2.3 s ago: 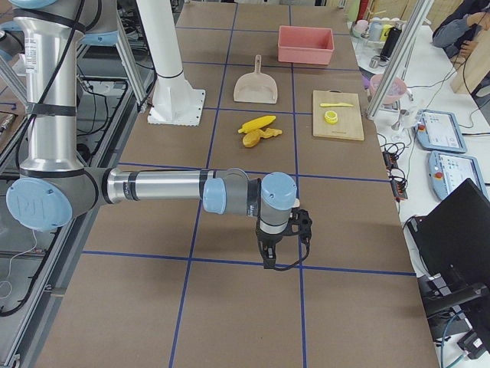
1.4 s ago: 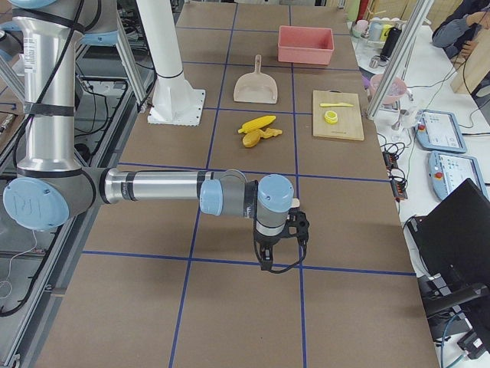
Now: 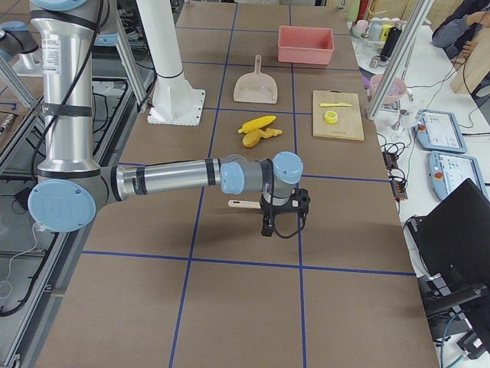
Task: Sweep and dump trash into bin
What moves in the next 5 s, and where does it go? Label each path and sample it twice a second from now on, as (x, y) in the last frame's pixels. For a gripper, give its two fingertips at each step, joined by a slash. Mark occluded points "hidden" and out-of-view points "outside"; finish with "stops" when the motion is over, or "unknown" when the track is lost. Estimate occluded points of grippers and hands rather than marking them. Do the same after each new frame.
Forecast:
beige hand brush with black bristles: (267, 205) (267, 205) (267, 205) (269, 204) (272, 202) (275, 200) (282, 191) (281, 179) (275, 165) (270, 152) (262, 151)
robot's left gripper: outside/(264, 4) outside/(264, 3) outside/(264, 3) outside/(265, 3) outside outside outside (274, 15)/(261, 20) (279, 34)/(264, 37) (277, 49)/(261, 50) (268, 59)/(253, 59)
robot's right gripper: (265, 210)/(264, 233) (260, 194)/(261, 215) (251, 193)/(252, 212) (246, 198)/(247, 216) (246, 205)/(246, 211) (252, 201)/(252, 207) (262, 190)/(262, 196) (262, 185)/(262, 191) (266, 162)/(266, 168) (249, 150)/(248, 156) (238, 146)/(238, 152)

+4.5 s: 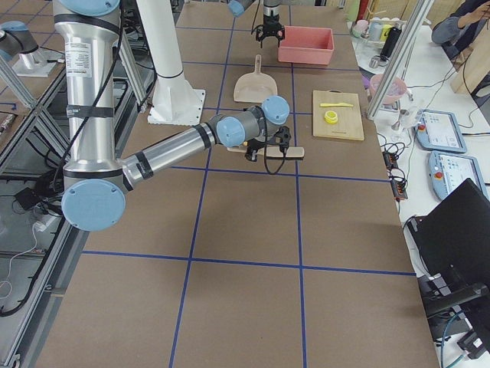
beige hand brush with black bristles: (269, 152) (262, 151) (254, 150) (247, 148) (242, 145) (239, 141) (241, 134) (244, 129) (244, 128) (244, 125) (243, 118)
beige dustpan: (256, 85) (256, 85) (256, 85) (256, 86) (256, 85) (257, 84) (262, 80) (265, 87) (261, 94) (259, 96) (258, 98)
yellow toy corn cob: hidden hidden (257, 123) (257, 123) (257, 123) (257, 123) (258, 119) (258, 115) (257, 114) (256, 112) (254, 107)
brown toy potato: hidden hidden hidden hidden hidden (255, 133) (260, 127) (264, 123) (265, 123) (264, 119) (263, 112)
robot's left gripper: (276, 49)/(260, 50) (268, 60)/(252, 59) (266, 65)/(251, 64) (262, 72)/(247, 70) (263, 75)/(249, 73) (258, 75)/(253, 75) (262, 66)/(257, 66) (267, 73)/(262, 73) (262, 81)/(257, 81) (260, 84)/(254, 83) (260, 85)/(255, 84)
robot's right gripper: (248, 150)/(248, 156) (238, 146)/(237, 152) (231, 144)/(231, 150) (225, 142)/(225, 147) (219, 140)/(219, 146) (215, 138)/(215, 143) (221, 129)/(221, 134) (225, 124)/(225, 129) (226, 123)/(225, 128) (226, 122)/(225, 127) (226, 113)/(225, 118)

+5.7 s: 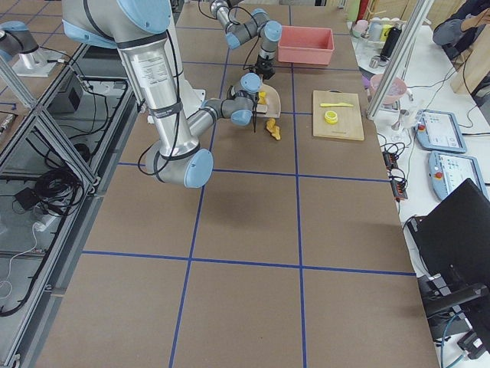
beige hand brush with black bristles: (243, 109) (244, 101) (250, 98) (257, 95) (263, 99) (262, 118) (260, 138) (262, 134) (263, 126) (262, 119) (263, 118)
brown toy potato: (260, 101) (266, 97) (267, 101) (268, 106) (267, 109) hidden hidden hidden hidden hidden hidden
robot's right gripper: (225, 103)/(225, 107) (227, 94)/(227, 99) (227, 89)/(227, 93) (230, 84)/(229, 88) (241, 90)/(240, 95) (243, 114)/(242, 119) (240, 136)/(240, 141) (243, 137)/(243, 142) (247, 126)/(247, 131) (243, 117)/(243, 121) (244, 112)/(244, 116)

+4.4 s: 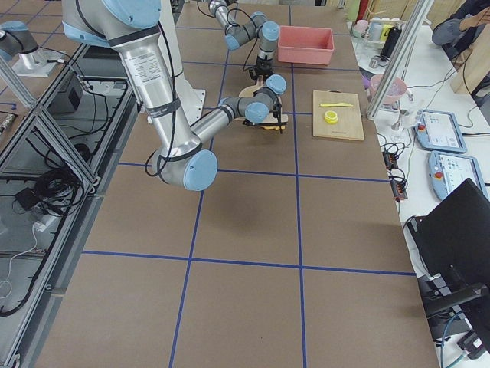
beige hand brush with black bristles: (262, 119) (263, 118) (263, 119) (255, 120) (253, 114) (252, 109) (255, 106) (257, 103) (259, 102) (261, 103) (259, 108)
tan toy ginger root: (273, 126) hidden hidden hidden hidden (270, 112) (269, 109) (268, 110) (269, 115) stops
robot's right gripper: (244, 119)/(244, 123) (242, 113)/(243, 117) (244, 116)/(243, 121) (229, 117)/(228, 122) (227, 112)/(226, 116) (232, 104)/(231, 108) (235, 99)/(234, 103) (236, 98)/(236, 102) (239, 97)/(238, 102) (241, 95)/(240, 100) (239, 110)/(238, 114)

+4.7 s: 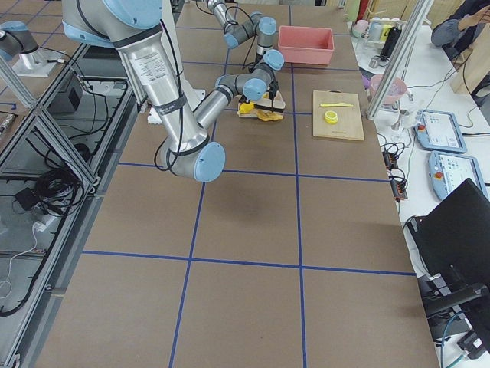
beige hand brush with black bristles: (261, 103) (258, 110) (255, 117) (256, 113) (257, 108) (261, 105) (264, 102) (270, 109) (278, 129) (273, 165) (270, 183)
beige dustpan: (261, 101) (261, 101) (261, 101) (261, 101) (261, 100) (263, 100) (265, 99) (268, 97) (272, 93) (282, 78) (295, 54)
yellow toy corn cob: (251, 105) (251, 105) (251, 105) (252, 104) (252, 104) (253, 104) (254, 105) (255, 105) hidden (269, 84) (284, 61)
brown toy potato: (269, 98) (269, 99) (269, 100) (269, 100) (269, 98) (268, 96) (268, 93) (267, 92) hidden (289, 72) (300, 48)
tan toy ginger root: (269, 116) (269, 114) (269, 112) (269, 108) (269, 105) (271, 104) (272, 103) (273, 103) hidden (291, 81) (304, 56)
robot's left gripper: (261, 88)/(256, 88) (261, 87)/(256, 87) (261, 87)/(255, 87) (261, 87)/(256, 87) (261, 87)/(256, 87) (262, 88)/(257, 88) (264, 88)/(258, 88) (265, 87)/(260, 88) (267, 85)/(261, 86) (275, 73)/(269, 74) (292, 49)/(287, 52)
robot's right gripper: (241, 98)/(240, 102) (237, 113)/(237, 118) (234, 115)/(234, 120) (237, 110)/(237, 115) (238, 106)/(238, 110) (239, 103)/(239, 108) (243, 99)/(243, 103) (250, 97)/(249, 102) (258, 125)/(257, 130) (253, 164)/(253, 169) (249, 188)/(249, 194)

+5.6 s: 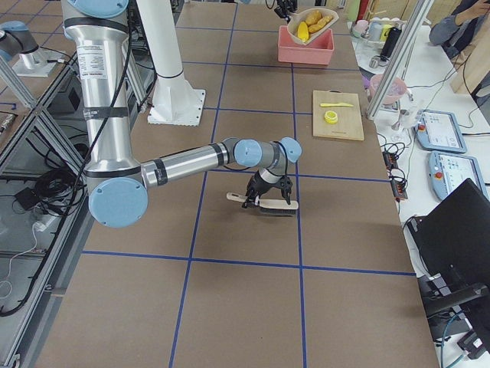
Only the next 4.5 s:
beige dustpan: (311, 24) (307, 16) (303, 8) (299, 3) (296, 6) (296, 8) (297, 10) (295, 12) (290, 15) (286, 17)
yellow toy corn cob: (303, 32) (300, 23) (296, 13) (293, 7) (290, 10) (291, 12) (292, 14) (296, 22) (304, 36) (310, 47)
brown toy potato: (313, 18) hidden hidden hidden (296, 1) (298, 3) (300, 6) (302, 14) (302, 29) (302, 41)
tan toy ginger root: (320, 25) (316, 17) (311, 9) (307, 4) (303, 9) (304, 11) (305, 14) (305, 15) hidden hidden
robot's left gripper: (293, 24)/(289, 27) (288, 10)/(284, 12) (283, 3)/(279, 4) outside/(276, 1) (276, 1)/(273, 3) (277, 3)/(274, 4) (279, 0)/(276, 2) (277, 2)/(274, 4) (273, 4)/(270, 6) (271, 2)/(268, 4)
robot's right gripper: (244, 201)/(244, 206) (245, 200)/(244, 206) (248, 202)/(248, 207) (250, 203)/(250, 208) (252, 203)/(252, 208) (255, 201)/(255, 207) (258, 195)/(257, 210) (271, 198)/(270, 218) (278, 224)/(279, 248) (261, 235)/(262, 262)

